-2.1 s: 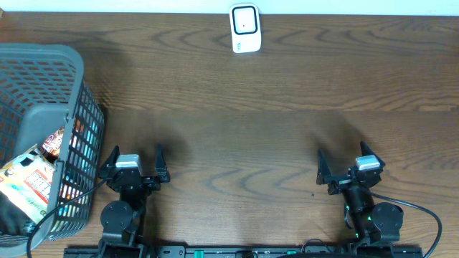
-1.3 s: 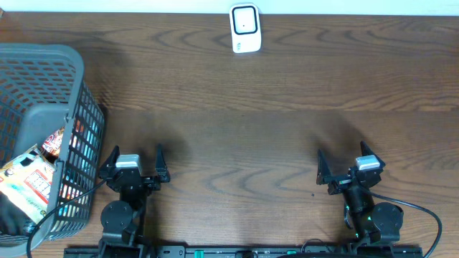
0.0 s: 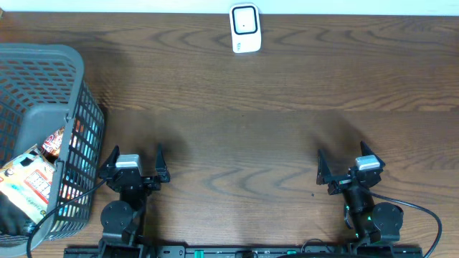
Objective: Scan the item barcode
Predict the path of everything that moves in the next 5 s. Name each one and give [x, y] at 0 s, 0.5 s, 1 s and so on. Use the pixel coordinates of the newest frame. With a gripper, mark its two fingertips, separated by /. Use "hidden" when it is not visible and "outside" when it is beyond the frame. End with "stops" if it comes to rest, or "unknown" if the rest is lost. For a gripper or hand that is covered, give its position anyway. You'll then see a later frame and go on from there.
robot's left gripper: [119, 147]/[158, 146] [119, 147]/[158, 146] [119, 147]/[158, 146] [119, 147]/[158, 146] [119, 147]/[158, 146] [124, 147]/[163, 147] [115, 130]/[159, 133] [124, 113]/[168, 120] [20, 131]/[75, 105] outside outside/[1, 162]

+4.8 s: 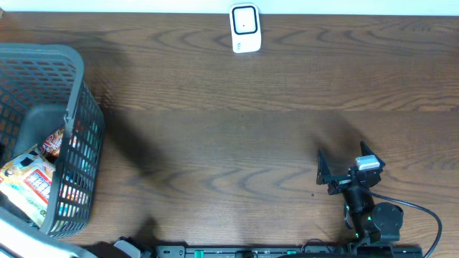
yellow and white snack bag: [30, 183] [30, 183] [30, 183] [30, 183] [30, 182] [12, 158] [56, 86] [210, 84] [248, 122] [247, 133] [247, 133]
robot's left gripper: outside [21, 203]/[35, 166] [16, 206]/[35, 170] [10, 223]/[30, 184] [31, 216]/[46, 180] [29, 174]/[30, 173] outside [229, 108]/[230, 109] [239, 128]/[240, 129] [226, 113]/[254, 122] [94, 65]/[143, 60]

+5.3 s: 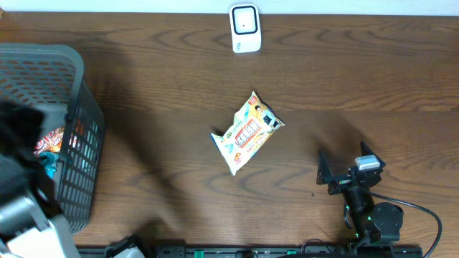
blue Listerine mouthwash bottle: [41, 183] [41, 183] [41, 183] [41, 183] [43, 183] [45, 182] [51, 181] stops
robot's left gripper: outside/[8, 108] [32, 180]/[5, 148] [44, 204]/[17, 182] [47, 210]/[22, 190] [44, 208]/[18, 188] [53, 212]/[31, 193] [44, 213]/[33, 195] [45, 210]/[35, 182] [53, 204]/[43, 176] [54, 204]/[46, 181] [39, 197]/[35, 174]

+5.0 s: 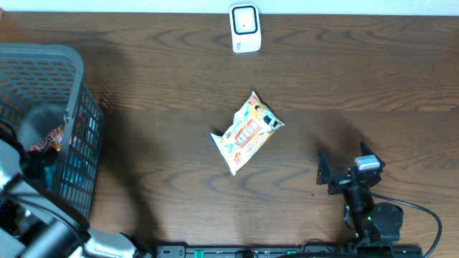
blue Listerine mouthwash bottle: [52, 181] [76, 147] [99, 114] [163, 105] [224, 122] [238, 132] [234, 134] stops
robot's left gripper: [39, 197]/[35, 174] [2, 158]/outside [41, 116]/[36, 88] [152, 99]/[163, 76] [211, 113]/[229, 97] [223, 131]/[242, 119] [204, 129]/[232, 114] [86, 83]/[118, 53] [14, 149]/[17, 108] [46, 159]/[42, 124] [50, 160]/[47, 131]

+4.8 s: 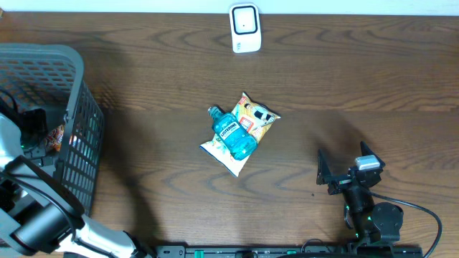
red candy bar: [55, 138] [55, 138] [38, 102] [138, 79] [248, 113] [274, 136] [277, 142] stops
robot's left gripper: [47, 160]/[43, 127] [49, 148]/[49, 146] outside [146, 67]/[147, 65] [250, 91]/[251, 90] [275, 123]/[276, 123] [261, 119]/[289, 119] [252, 90]/[286, 91] [212, 79]/[248, 77] [111, 56]/[149, 40] [20, 91]/[45, 55]

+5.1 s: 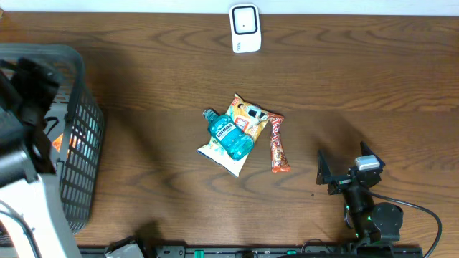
small orange and white packet: [67, 143] [67, 143] [67, 143] [67, 143] [67, 143] hidden [52, 138] [35, 99] [114, 70] [210, 110] [267, 124]
robot's left gripper: [19, 101]/[39, 64] [14, 138]/[18, 99] [29, 147]/[41, 114] [52, 157]/[61, 139] [57, 155]/[63, 142] [60, 146]/[63, 139] [58, 152]/[59, 150] [7, 106]/[8, 104] [106, 67]/[107, 65] [203, 111]/[205, 111] [263, 119]/[265, 119]

